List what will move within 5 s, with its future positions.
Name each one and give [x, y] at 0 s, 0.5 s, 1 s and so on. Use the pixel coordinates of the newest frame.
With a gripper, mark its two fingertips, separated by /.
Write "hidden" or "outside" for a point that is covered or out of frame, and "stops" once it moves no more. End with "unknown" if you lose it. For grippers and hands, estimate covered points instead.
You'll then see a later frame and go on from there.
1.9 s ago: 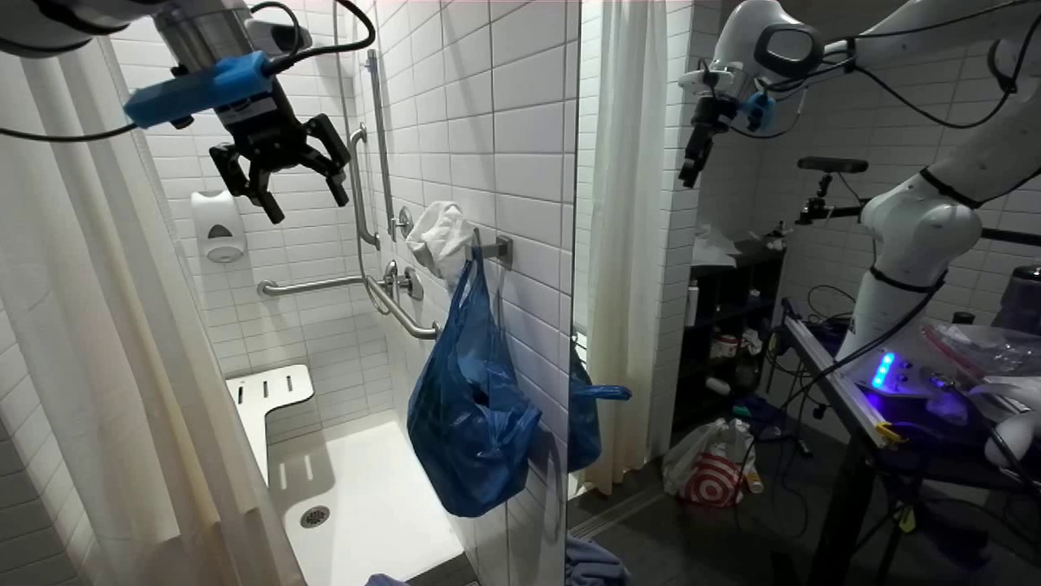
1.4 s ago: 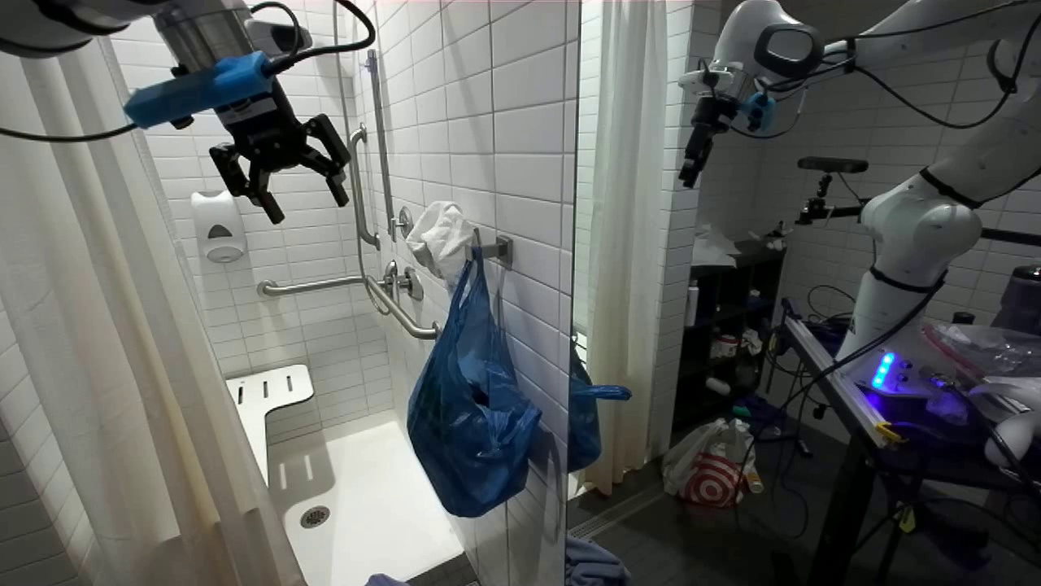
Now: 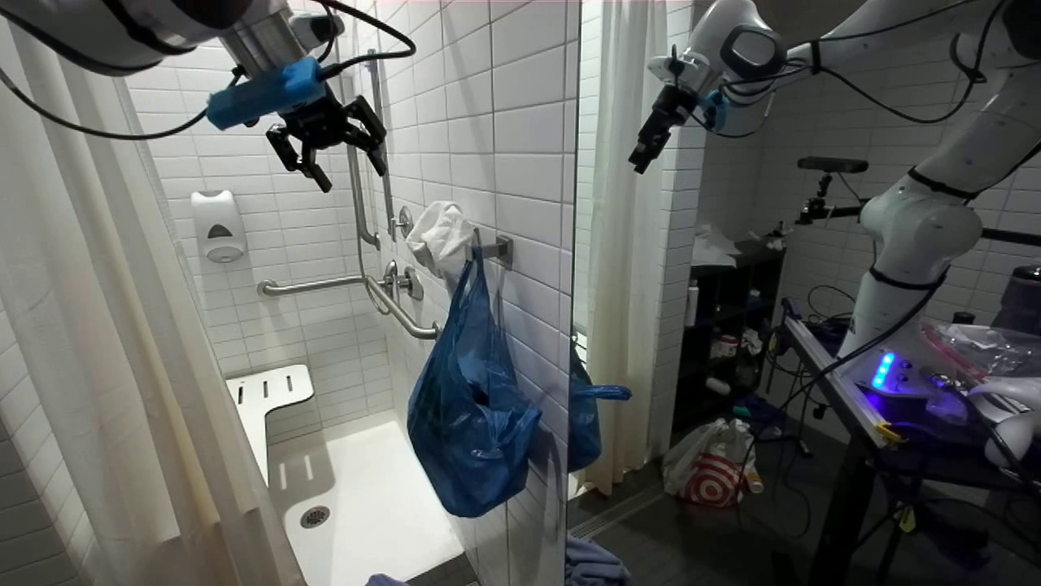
gripper: [383, 178]/[333, 193] [413, 178]/[368, 196] [412, 198]/[368, 210] [398, 214]/[354, 215] [388, 201]/[346, 193] [397, 192]/[358, 180] [397, 192]/[358, 180] [397, 192]/[358, 180] [397, 192]/[358, 180] [399, 192]/[361, 179] [407, 194]/[372, 177]

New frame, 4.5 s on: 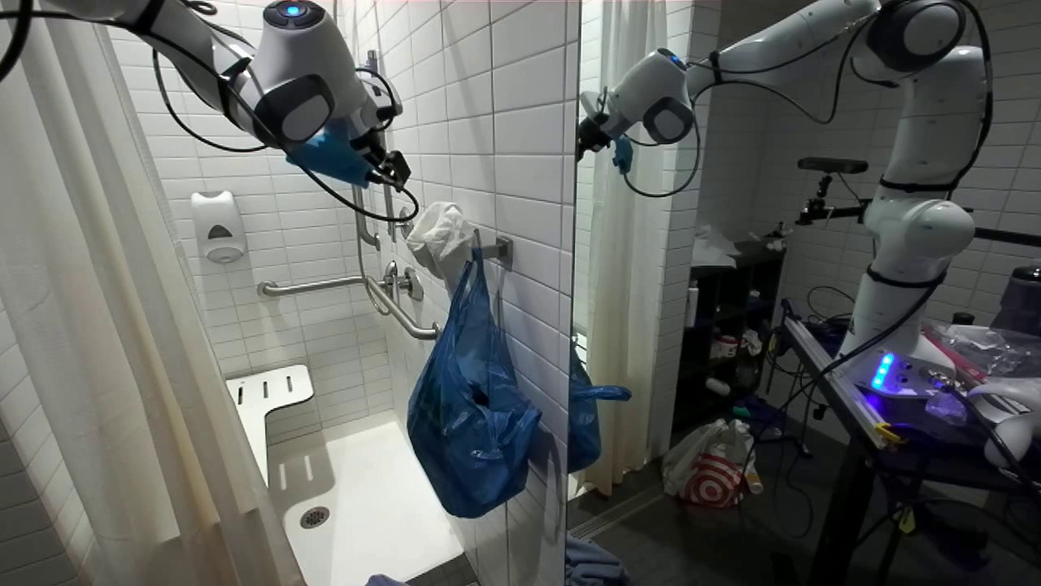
gripper: [400, 191]/[361, 179] [408, 195]/[374, 178] [426, 209]/[396, 191] [436, 215]/[408, 199] [438, 222]/[412, 206] [438, 224]/[413, 210] [437, 226]/[413, 213] [442, 228]/[420, 216] stops

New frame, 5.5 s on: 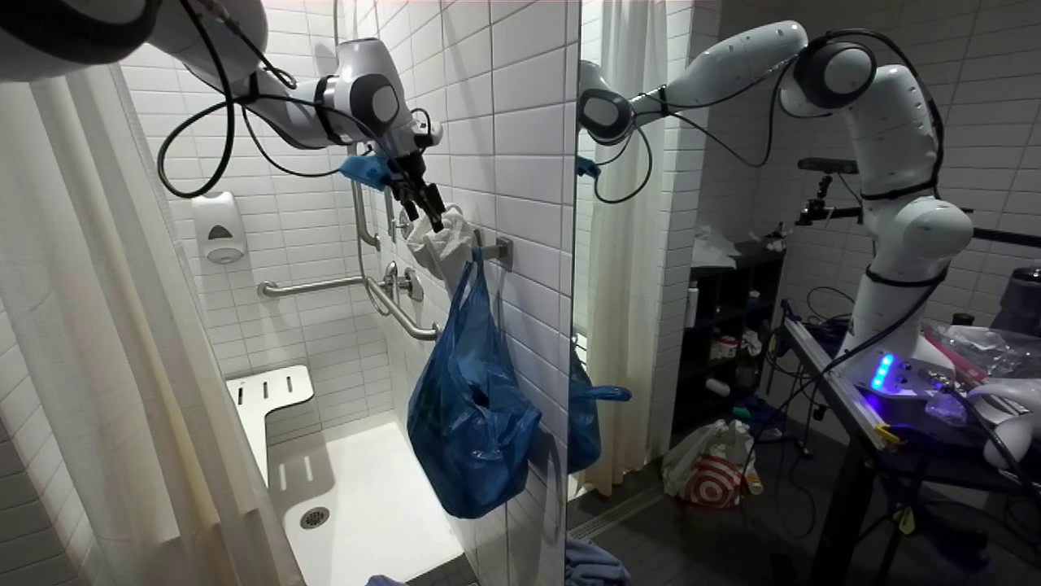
white cloth: [441, 243] [441, 243] [441, 243] [441, 243] [441, 243] [443, 244] [444, 243] [445, 242] [448, 235] [452, 219] [455, 207]
gripper: [439, 231]/[416, 221] [444, 231]/[421, 221] [442, 234]/[419, 224] [436, 241]/[414, 232] [438, 241]/[416, 233] [442, 245]/[425, 239] [437, 243]/[433, 242] [436, 231]/[434, 231] [449, 199]/[447, 198] [461, 181]/[459, 180] [462, 156]/[461, 154]

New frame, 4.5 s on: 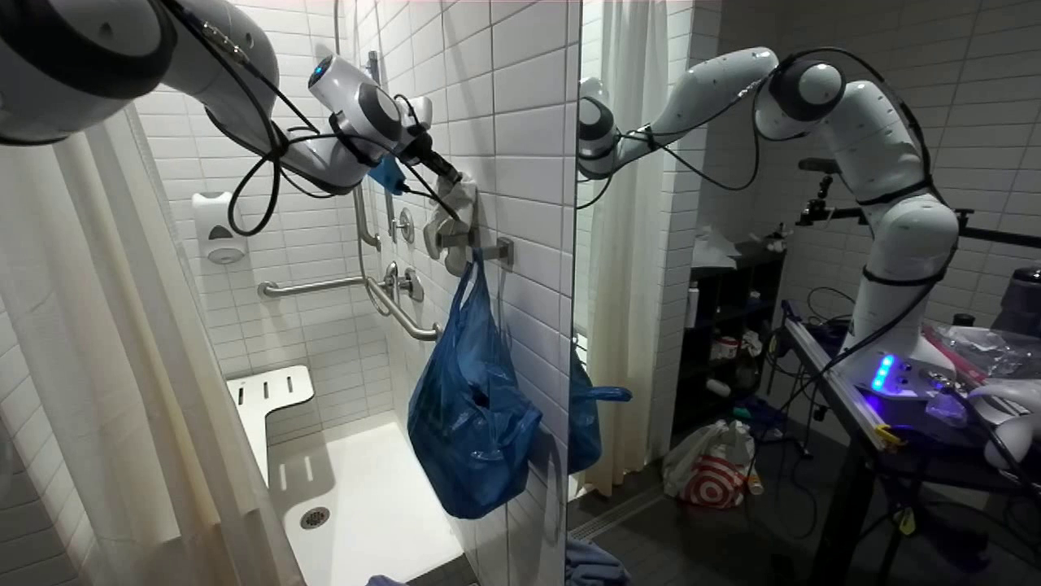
white cloth: [452, 220] [455, 208] [458, 197] [462, 190] [466, 194] [471, 199] [478, 202] [487, 199] [492, 180] [494, 143] [495, 106]
gripper: [460, 182]/[459, 181] [462, 157]/[460, 155] [465, 145]/[463, 144] [472, 139]/[470, 137] [480, 147]/[478, 145] [487, 157]/[486, 155] [496, 166]/[495, 163] [504, 162]/[504, 159] [511, 143]/[510, 139] [515, 102]/[514, 99] [507, 33]/[506, 29]

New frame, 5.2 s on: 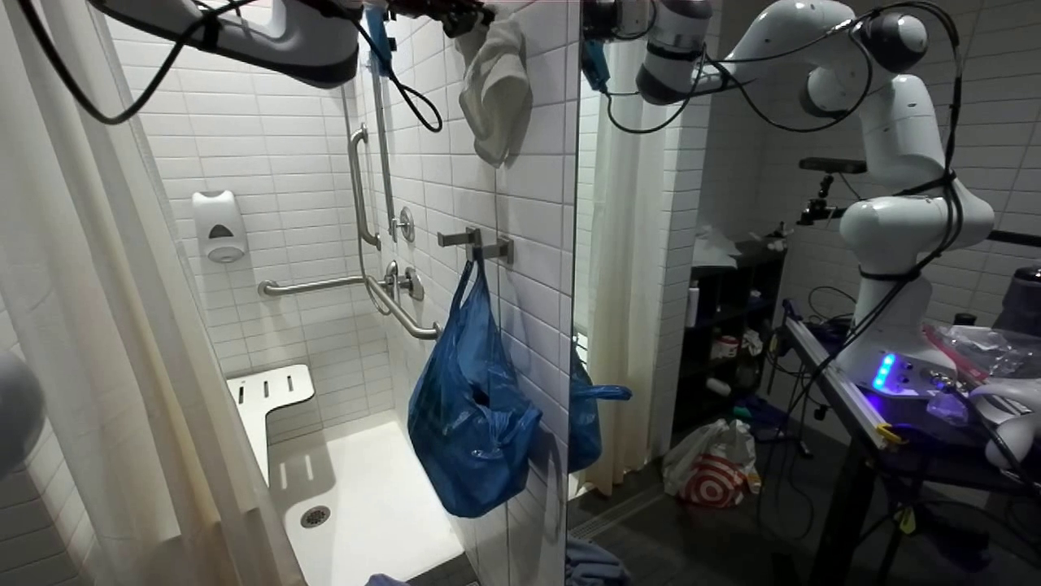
white cloth: [496, 91] [489, 90] [483, 91] [479, 95] [474, 106] [467, 132] [465, 152] [466, 171] [471, 194] [479, 200] [488, 171]
gripper: [495, 19]/[494, 16] [471, 18]/[469, 15] [491, 25]/[490, 23] [493, 25]/[491, 23] [479, 49]/[478, 48] [474, 78]/[473, 77] [472, 103]/[471, 102] [473, 121]/[472, 120] [478, 144]/[477, 142] [488, 162]/[487, 160] [502, 114]/[502, 111]

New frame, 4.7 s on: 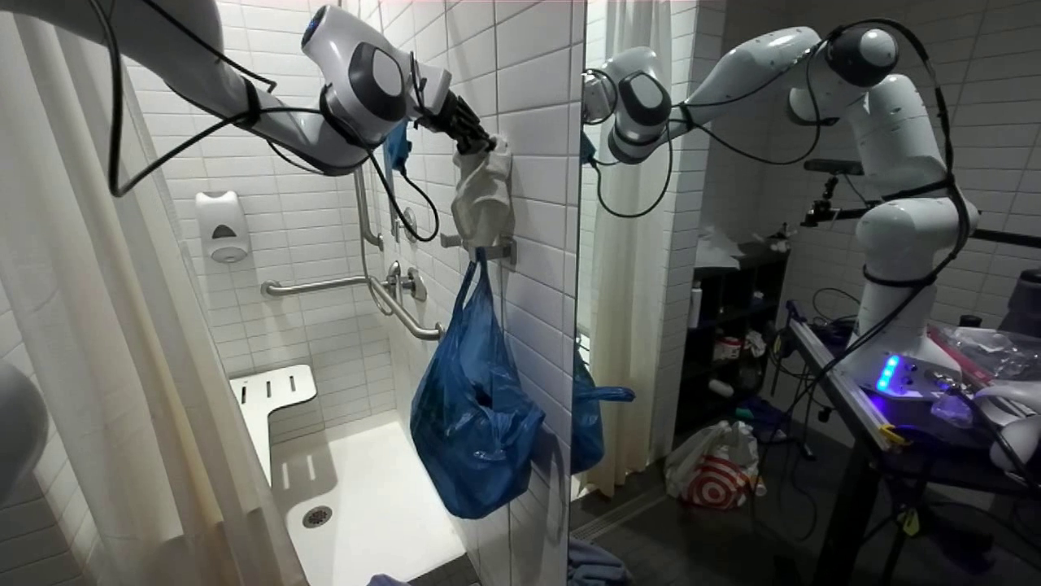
white cloth: [483, 197] [493, 148] [502, 101] [505, 88] [499, 109] [491, 140] [484, 171] [480, 186] [482, 173] [489, 136] [502, 85]
gripper: [495, 150]/[494, 147] [507, 83]/[506, 80] [515, 39]/[513, 35] [515, 16]/[514, 12] [513, 47]/[511, 44] [497, 91]/[496, 89] [488, 131]/[487, 129] [488, 134]/[487, 132] [490, 125]/[489, 122] [501, 81]/[500, 78] [515, 12]/[513, 9]

